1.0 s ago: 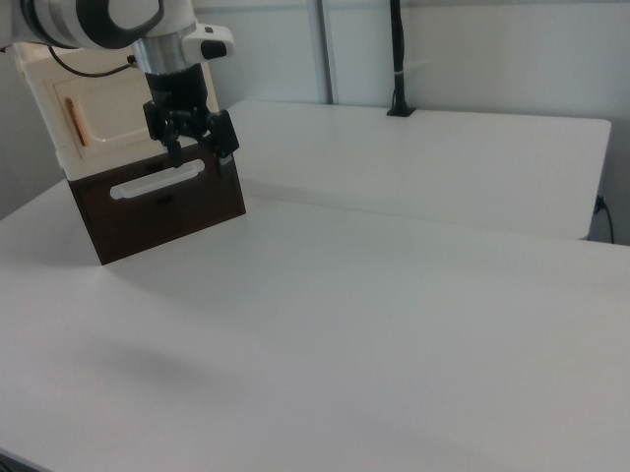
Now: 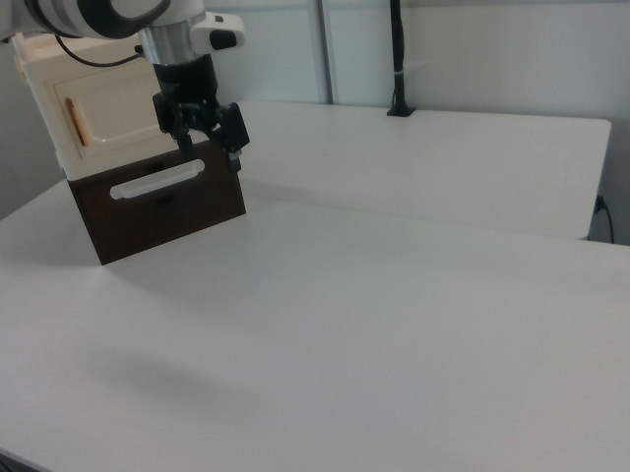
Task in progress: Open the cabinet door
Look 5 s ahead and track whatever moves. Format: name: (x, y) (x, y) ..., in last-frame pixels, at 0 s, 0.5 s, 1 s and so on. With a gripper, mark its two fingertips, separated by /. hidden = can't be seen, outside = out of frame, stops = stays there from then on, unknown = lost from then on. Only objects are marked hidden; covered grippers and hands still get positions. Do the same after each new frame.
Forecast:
gripper: (234, 172)/(193, 161) (234, 172)/(193, 161) (234, 172)/(193, 161) (232, 172)/(190, 160) (222, 175)/(180, 163) (197, 174)/(154, 163) (147, 147)/(100, 145) (118, 131)/(90, 133) (92, 123)/(67, 126) (85, 120)/(67, 123) (80, 120)/(73, 122)

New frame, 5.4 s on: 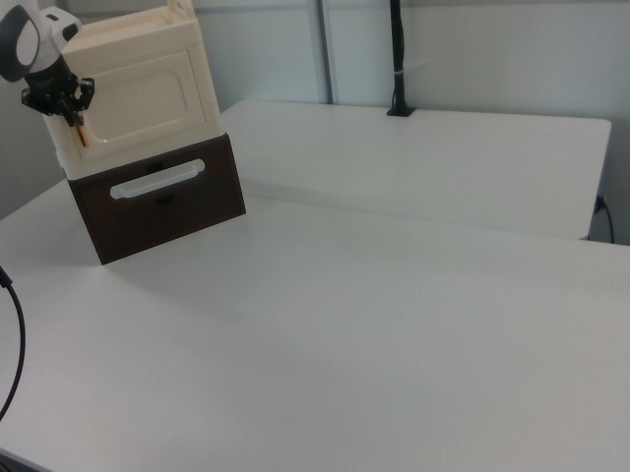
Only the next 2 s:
cream cabinet door with orange handle: (132, 103) (144, 109) (159, 113) (170, 115) (177, 115)
gripper: (81, 122)/(74, 124) (109, 144)/(101, 145) (233, 166)/(190, 167) (274, 188)/(226, 179) (259, 192)/(219, 181)

